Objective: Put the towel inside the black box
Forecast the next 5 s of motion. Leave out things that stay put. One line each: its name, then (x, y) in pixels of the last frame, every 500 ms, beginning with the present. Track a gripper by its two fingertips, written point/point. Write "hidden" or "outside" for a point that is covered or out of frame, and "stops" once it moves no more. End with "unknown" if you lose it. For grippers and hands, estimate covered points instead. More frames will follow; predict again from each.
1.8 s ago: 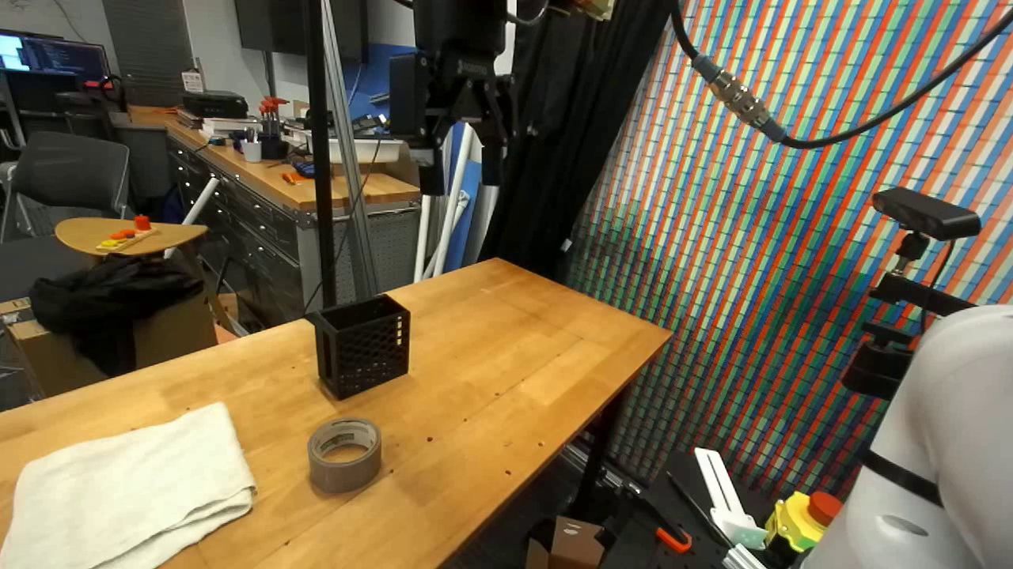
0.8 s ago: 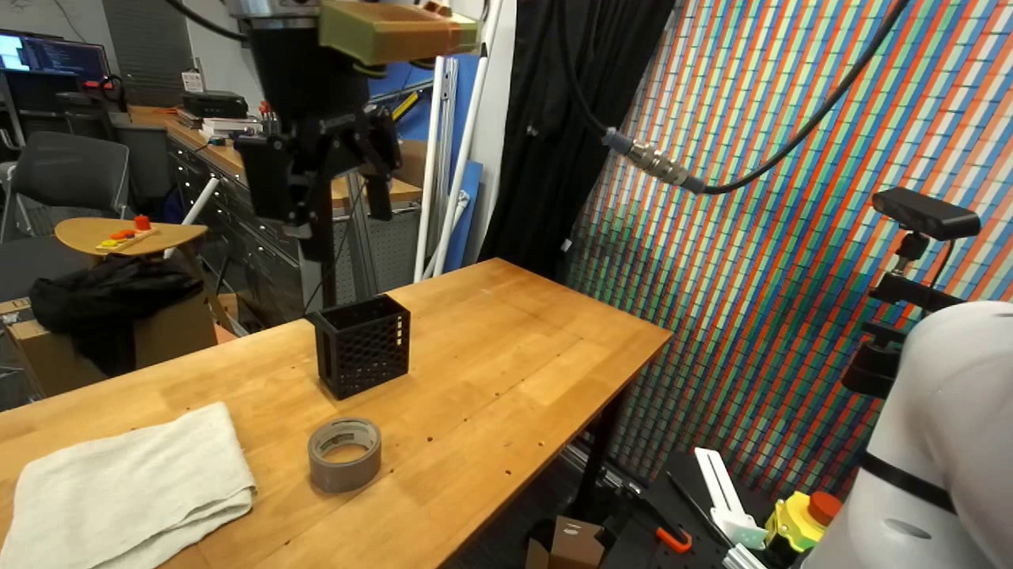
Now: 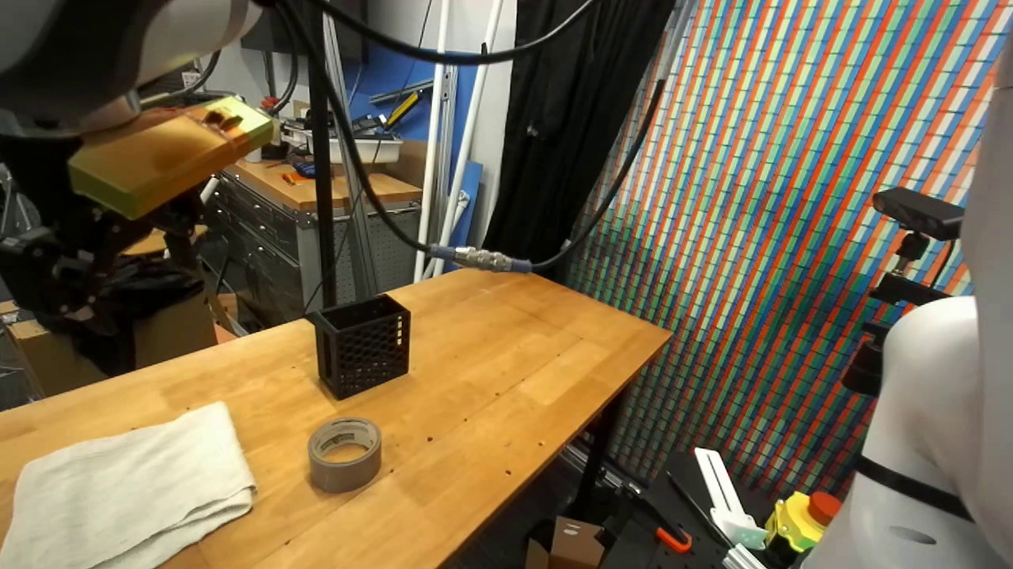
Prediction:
white towel: (127, 492) (127, 492) (127, 492) (125, 493) (115, 501) (99, 504) (107, 458) (166, 356) (263, 282) (331, 268) (341, 290)
gripper: (186, 261)/(110, 318) (168, 323)/(101, 381) (168, 386)/(111, 443) (161, 464)/(99, 523) (141, 495)/(92, 537) (102, 515)/(93, 523) (98, 445)/(95, 447) (182, 332)/(180, 333) (277, 261)/(275, 262) (340, 254)/(338, 255) (353, 279)/(352, 280)

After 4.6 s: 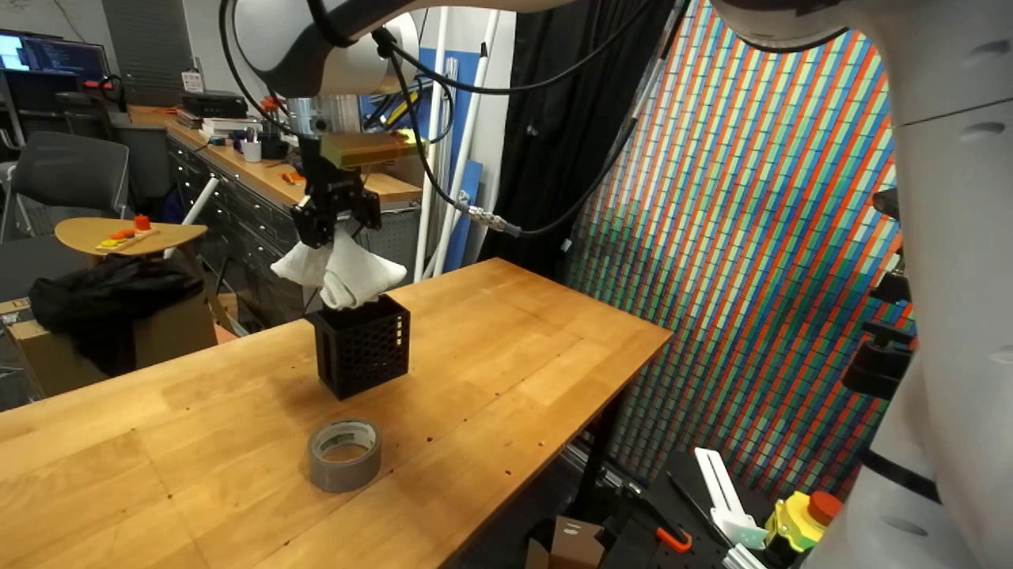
white towel: (339, 267) (341, 296) (349, 329) (354, 332) (354, 332) (354, 333) stops
gripper: (348, 258)/(346, 259) (351, 285)/(350, 285) (338, 325)/(337, 326) (343, 333)/(342, 333) (354, 308)/(331, 313) (364, 275)/(325, 286) (346, 281)/(334, 285) (352, 282)/(351, 283) (355, 300)/(354, 301) (360, 331)/(359, 331) (344, 358)/(343, 358)

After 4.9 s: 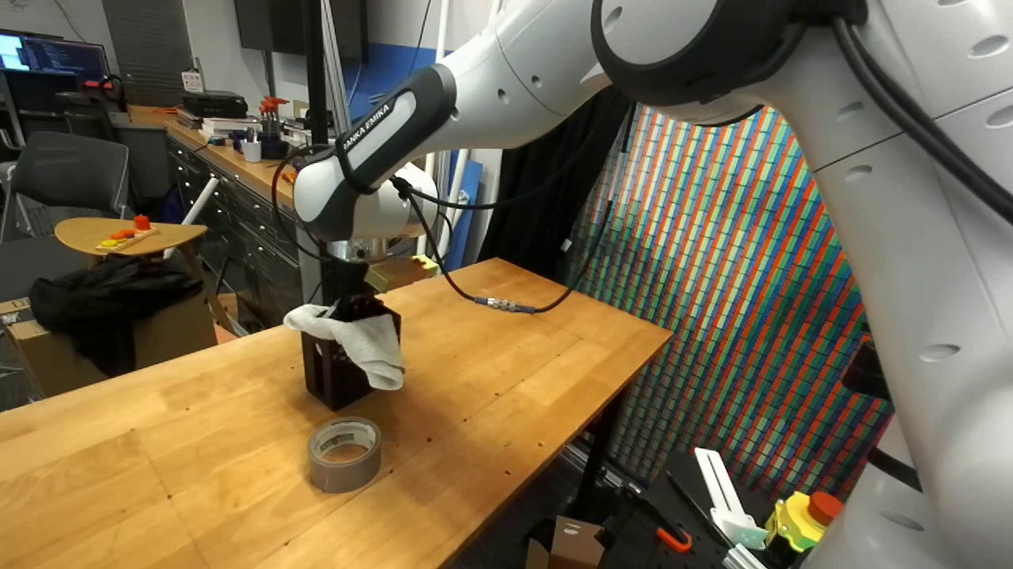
white towel: (351, 338) (342, 343) (332, 348) (332, 348) (332, 348) (332, 348) (332, 349) (334, 347) (337, 343) (345, 337) (356, 327)
gripper: (350, 356)/(349, 357) (335, 359)/(334, 360) (316, 332)/(315, 332) (295, 311)/(294, 311) (274, 330)/(272, 331) (297, 332)/(295, 333) (300, 330)/(299, 331) (303, 335)/(302, 335) (308, 324)/(307, 325) (320, 322)/(318, 322) (341, 303)/(340, 304)

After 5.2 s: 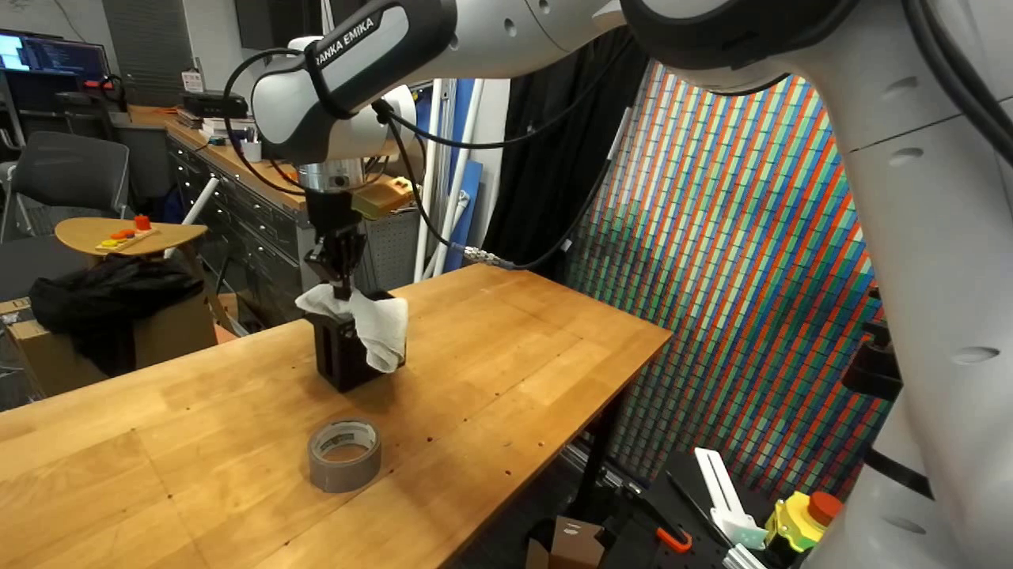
gripper: (345, 296)/(344, 297) (350, 298)/(349, 299) (362, 306)/(361, 307) (361, 324)/(360, 326) (358, 331)/(357, 332) (357, 329)/(356, 330) (350, 303)/(349, 304) (337, 321)/(336, 322) (354, 354)/(352, 355) (380, 350)/(378, 351) (386, 367)/(385, 368)

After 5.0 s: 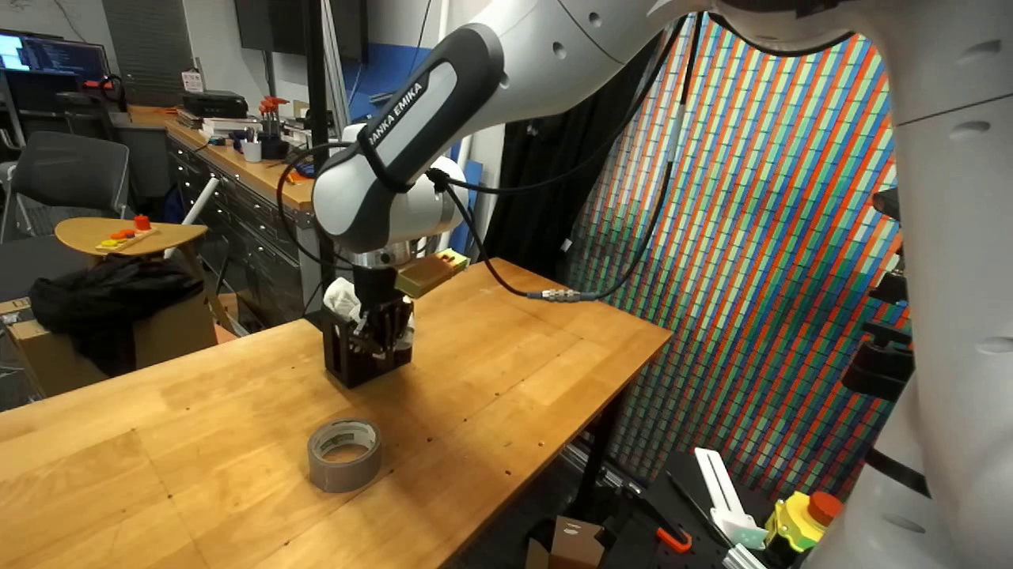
gripper: (386, 367)/(385, 368) (382, 334)/(381, 335) (379, 296)/(378, 298) (367, 310)/(365, 311) (362, 300)/(361, 301) (372, 295)/(371, 296) (371, 281)/(370, 283) (369, 296)/(368, 298) stops

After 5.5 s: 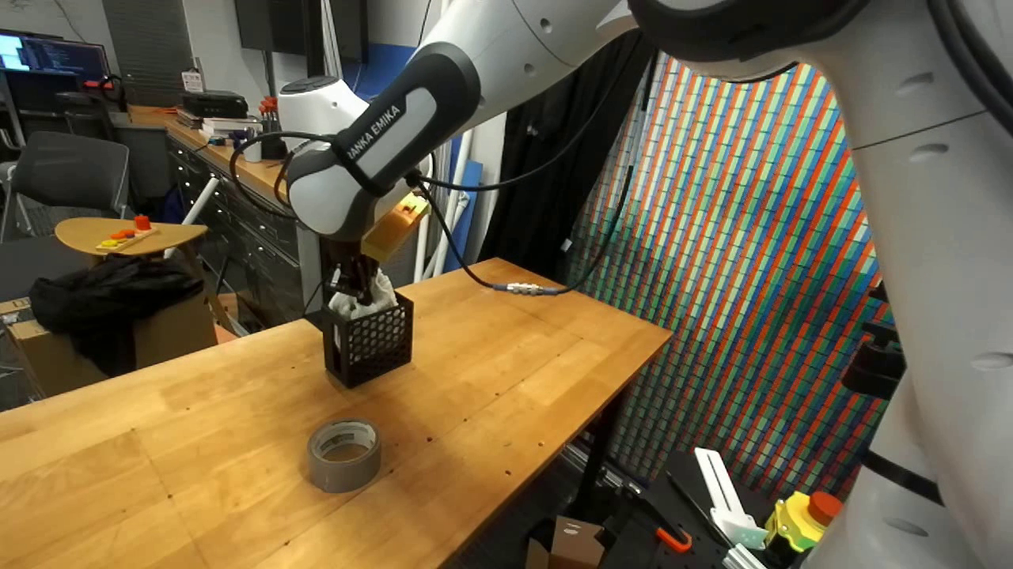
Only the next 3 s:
white towel: (364, 311) (353, 325) (342, 338) (335, 347) stops
black mesh box: (367, 338) (355, 343) (343, 347) (337, 351) stops
gripper: (366, 300)/(365, 302) (362, 317)/(361, 318) (353, 339)/(352, 340) (341, 357)/(339, 358) (340, 351)/(338, 352) (337, 319)/(335, 319) (358, 306)/(346, 314)

